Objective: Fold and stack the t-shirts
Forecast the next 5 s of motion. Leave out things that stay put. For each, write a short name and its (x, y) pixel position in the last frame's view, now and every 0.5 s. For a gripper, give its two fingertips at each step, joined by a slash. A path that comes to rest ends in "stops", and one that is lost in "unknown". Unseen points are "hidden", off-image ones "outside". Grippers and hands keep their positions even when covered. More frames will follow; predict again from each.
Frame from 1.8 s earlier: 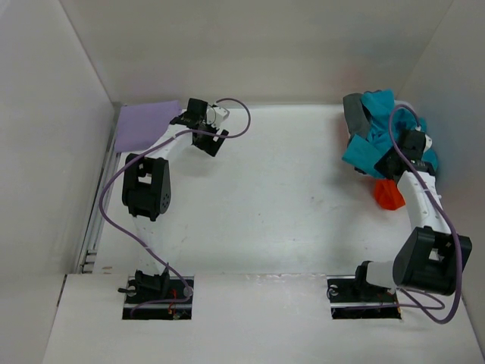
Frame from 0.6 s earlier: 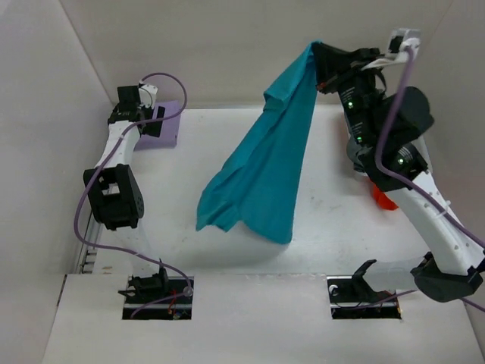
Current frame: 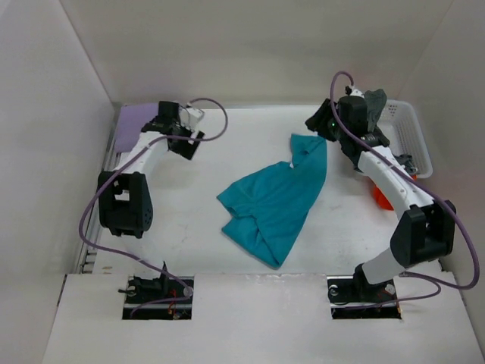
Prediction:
teal t-shirt: (276, 201) (276, 201) (272, 193) (246, 149) (234, 107) (231, 124) (208, 172) stops
robot's left gripper: (173, 143)/(192, 155) (215, 182)/(228, 193) (234, 199)/(236, 200) (218, 69)/(219, 71) (235, 1)/(237, 4) outside (244, 64)/(246, 69) (213, 81)/(225, 104) (113, 179)/(138, 183) (113, 191)/(138, 193) (119, 197)/(144, 200)
robot's right gripper: (307, 120)/(317, 126) (302, 155)/(313, 159) (316, 152)/(327, 157) (319, 163)/(329, 168) (321, 161)/(332, 166) (325, 154)/(336, 160) (322, 165)/(332, 170) (277, 180)/(290, 182) (203, 218)/(216, 206) (208, 239)/(218, 229) (218, 229)/(218, 229)

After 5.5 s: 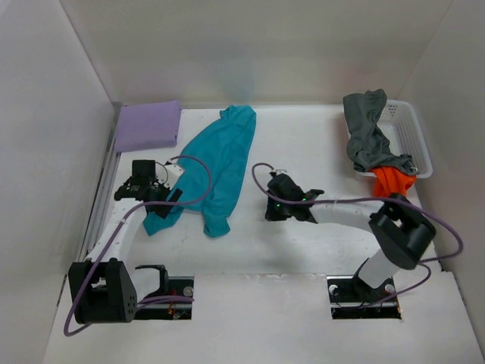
teal t-shirt: (206, 173) (206, 173) (207, 173) (208, 172) (211, 171) (234, 164) (249, 176) (249, 175) (249, 174) (253, 103) (254, 105)
robot's left gripper: (146, 196)/(165, 209) (152, 208)/(168, 223) (161, 217)/(163, 219) (169, 215)/(172, 216) (161, 206)/(163, 207) (182, 198)/(188, 217) (203, 217)/(202, 238) (203, 241)/(201, 262) (203, 242)/(203, 244) (170, 56)/(172, 58) (168, 117)/(169, 119)
robot's right gripper: (266, 216)/(266, 216) (214, 215)/(224, 211) (210, 220)/(220, 216) (205, 227)/(215, 221) (227, 216)/(227, 216) (301, 166)/(301, 166) (307, 167)/(307, 167) (313, 170)/(313, 170) (317, 168)/(317, 168) (337, 55)/(337, 55) (339, 127)/(339, 127)

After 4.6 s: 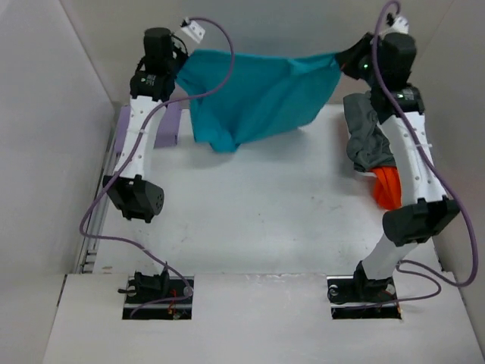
teal t-shirt: (254, 95) (254, 106) (252, 134) (250, 162) (249, 179) (248, 178) (248, 178) (248, 178) (248, 179) (246, 189) (246, 190)
robot's left gripper: (169, 56)/(172, 58) (168, 117)/(169, 119) (175, 212)/(175, 214) (169, 204)/(170, 206) (169, 193)/(171, 195) (165, 187)/(169, 192) (137, 163)/(151, 178) (158, 193)/(164, 210) (160, 200)/(160, 202) (146, 212)/(152, 229) (222, 164)/(225, 183)
robot's right gripper: (337, 55)/(337, 55) (339, 127)/(339, 127) (303, 219)/(303, 219) (306, 209)/(306, 209) (304, 190)/(304, 190) (304, 179)/(307, 180) (316, 184)/(327, 188) (314, 215)/(324, 221) (318, 218)/(318, 218) (323, 228)/(329, 232) (314, 212)/(317, 214)

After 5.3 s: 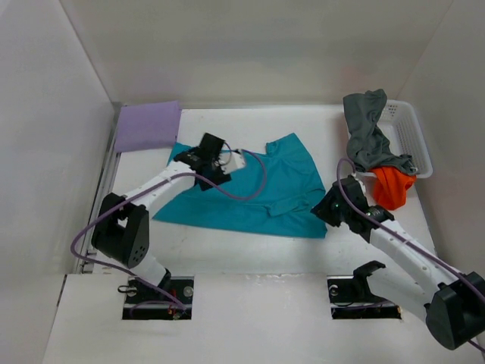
teal t-shirt: (246, 190) (246, 190) (245, 191) (244, 194) (244, 209) (245, 221) stops
robot's left gripper: (200, 163)/(206, 181) (148, 206)/(158, 224) (149, 200)/(156, 219) (158, 211)/(159, 213) (153, 236)/(154, 239) (143, 237)/(145, 256) (126, 173)/(140, 191) (150, 165)/(167, 171) (160, 168)/(176, 171) (168, 173)/(181, 175) (167, 179)/(181, 181)
robot's right gripper: (312, 210)/(317, 214) (318, 232)/(328, 239) (318, 232)/(327, 239) (322, 233)/(322, 233) (326, 248)/(326, 248) (331, 254)/(339, 259) (298, 166)/(310, 170) (286, 155)/(296, 156) (291, 162)/(291, 162) (288, 155)/(288, 155) (289, 157)/(289, 157)

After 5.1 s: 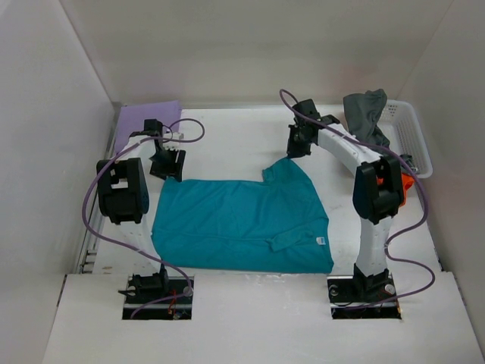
teal t-shirt: (244, 223) (239, 226) (234, 230) (235, 235) stops
robot's left gripper: (167, 179)/(181, 181) (173, 185)/(176, 186) (161, 181)/(163, 182) (163, 204)/(166, 206) (156, 216)/(162, 224) (158, 205)/(166, 222) (263, 201)/(261, 222) (274, 218)/(271, 237) (273, 227)/(273, 231) (270, 220)/(268, 231) (256, 205)/(256, 224)
robot's right gripper: (289, 157)/(289, 157) (288, 159)/(288, 159) (300, 193)/(300, 193) (304, 220)/(304, 220) (304, 228)/(304, 228) (305, 228)/(305, 228) (304, 223)/(304, 223) (304, 222)/(304, 222) (305, 221)/(305, 221) (303, 233)/(305, 234) (309, 223)/(316, 227)

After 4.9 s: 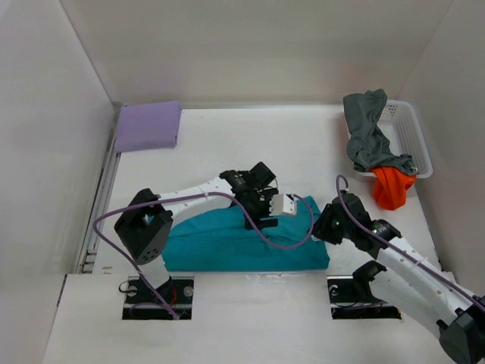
teal t-shirt: (236, 236) (236, 236) (234, 233) (230, 228) (230, 227) (230, 227) (230, 225) (230, 225) (230, 225) (229, 225) (226, 220)
robot's left gripper: (262, 211)/(260, 229) (208, 189)/(215, 208) (148, 204)/(162, 218) (139, 201)/(154, 213) (133, 199)/(149, 210) (131, 199)/(149, 208) (124, 199)/(143, 207) (123, 192)/(142, 202) (135, 194)/(151, 204) (137, 197)/(153, 207) (136, 198)/(152, 208)
robot's right gripper: (308, 230)/(314, 233) (312, 196)/(325, 202) (310, 200)/(316, 202) (307, 189)/(307, 189) (305, 181)/(318, 185) (299, 190)/(308, 191) (295, 174)/(295, 174) (299, 171)/(308, 173) (309, 231)/(323, 237) (304, 241)/(315, 248) (309, 226)/(309, 226)

